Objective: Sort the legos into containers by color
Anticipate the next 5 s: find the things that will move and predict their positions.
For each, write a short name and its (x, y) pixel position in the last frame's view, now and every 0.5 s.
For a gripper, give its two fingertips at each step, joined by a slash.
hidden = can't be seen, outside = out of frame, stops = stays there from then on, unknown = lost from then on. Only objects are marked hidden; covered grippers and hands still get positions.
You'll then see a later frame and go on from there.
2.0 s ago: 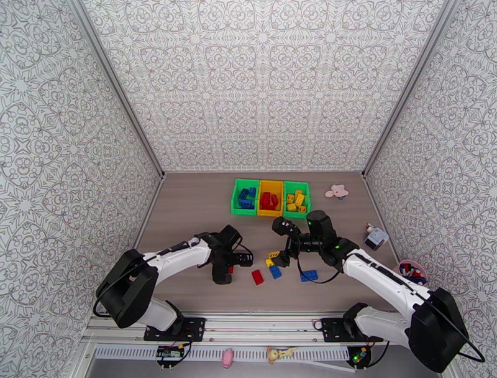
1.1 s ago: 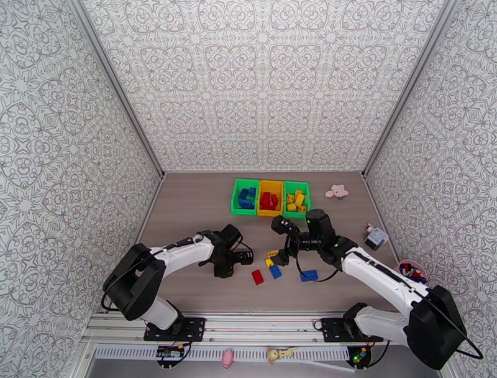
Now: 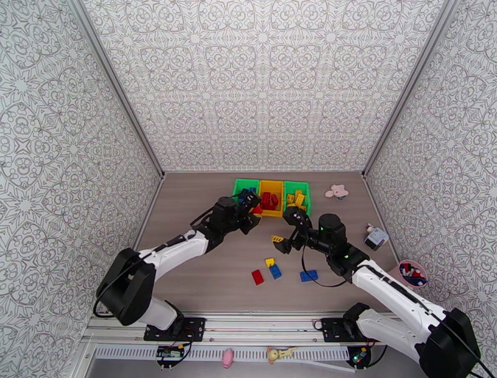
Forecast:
red lego brick: (257, 210) (269, 187) (270, 182) (273, 200) stops
red lego brick: (257, 277) (257, 277) (257, 277) (257, 277) (257, 277) (257, 277) (257, 277) (257, 277) hidden hidden (260, 260)
left gripper: (259, 216)/(255, 208) (272, 193)/(266, 187) (274, 187)/(267, 183) (275, 191)/(262, 182) (261, 194)/(244, 186) (246, 199)/(225, 191) (234, 201)/(209, 196) (232, 202)/(205, 196) (231, 202)/(204, 197) (231, 203)/(204, 197) (232, 213)/(203, 206)
right gripper: (272, 238)/(290, 211) (276, 226)/(301, 205) (280, 220)/(309, 204) (283, 222)/(317, 206) (279, 240)/(301, 215) (275, 260)/(284, 227) (268, 281)/(262, 249) (262, 287)/(253, 263) (260, 284)/(254, 269) (259, 281)/(255, 271) (261, 264)/(261, 255)

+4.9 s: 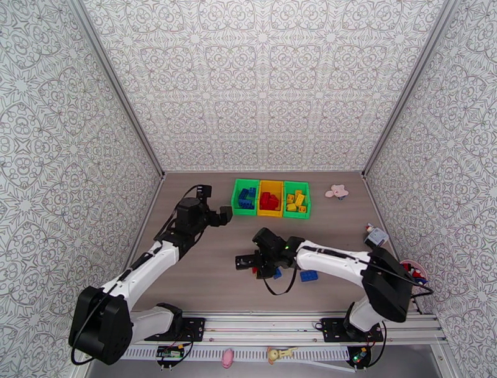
red lego brick: (256, 268) (277, 226) (278, 200) (273, 194) stops
left gripper: (228, 208)/(199, 203) (248, 231)/(222, 217) (260, 247)/(236, 228) (261, 254)/(238, 232) (259, 257)/(236, 232) (262, 268)/(243, 236) (263, 281)/(254, 246) (263, 282)/(254, 247) (260, 279)/(249, 244) (257, 275)/(244, 242) (250, 266)/(229, 240)
right gripper: (258, 273)/(256, 264) (274, 230)/(280, 223) (274, 204)/(282, 198) (268, 198)/(279, 192) (266, 197)/(283, 191) (287, 214)/(308, 208) (299, 251)/(320, 250) (297, 273)/(320, 271) (292, 263)/(311, 260) (288, 253)/(302, 250) (273, 232)/(284, 229)

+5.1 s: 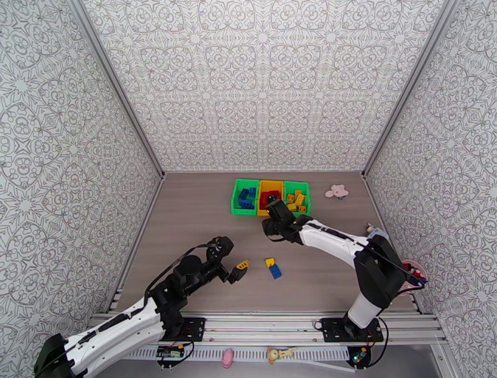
left gripper: (248, 263)/(223, 240) (242, 249)/(214, 235) (242, 248)/(214, 234) (241, 249)/(213, 235) (243, 259)/(216, 239) (245, 270)/(223, 244) (245, 276)/(228, 247) (245, 279)/(232, 248) (245, 280)/(232, 249) (248, 282)/(235, 250) (260, 276)/(245, 247)
right gripper: (266, 224)/(277, 221) (248, 199)/(258, 196) (242, 191)/(255, 187) (243, 191)/(262, 185) (256, 205)/(276, 200) (269, 236)/(289, 233) (265, 253)/(282, 248) (263, 263)/(277, 258) (265, 263)/(274, 260) (268, 249)/(277, 247) (286, 226)/(295, 224)

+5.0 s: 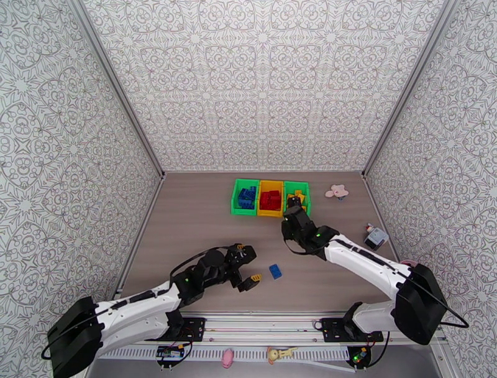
blue lego brick: (275, 271) (275, 271) (275, 271) (275, 271) (275, 271) (275, 271) (275, 270) (272, 267) (261, 238) (248, 206) (243, 199)
left gripper: (260, 276)/(245, 247) (266, 275)/(251, 246) (271, 275)/(256, 245) (275, 272)/(259, 245) (279, 278)/(265, 249) (280, 280)/(271, 258) (278, 276)/(273, 264) (275, 272)/(270, 263) (265, 243)/(259, 235) (253, 211)/(245, 205) (251, 195)/(239, 190)
right gripper: (286, 226)/(295, 224) (286, 210)/(296, 208) (287, 194)/(298, 192) (285, 185)/(302, 185) (291, 191)/(314, 191) (296, 200)/(320, 200) (298, 204)/(322, 205) (298, 205)/(323, 205) (290, 209)/(315, 201) (274, 218)/(296, 199) (267, 220)/(288, 197)

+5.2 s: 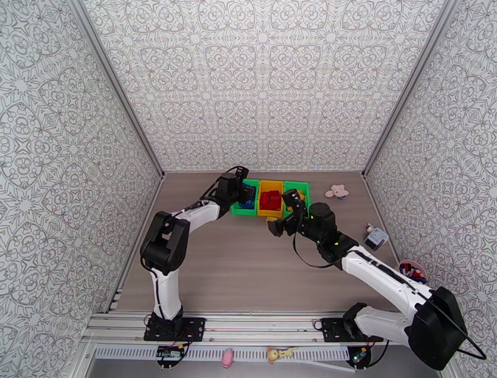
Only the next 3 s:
left gripper: (252, 191)/(238, 187) (253, 196)/(232, 189) (232, 214)/(204, 207) (211, 225)/(178, 223) (200, 222)/(167, 223) (197, 217)/(166, 219) (196, 217)/(165, 219)
right gripper: (268, 219)/(290, 196) (269, 221)/(290, 198) (289, 215)/(317, 201) (308, 215)/(341, 211) (318, 217)/(352, 216) stops

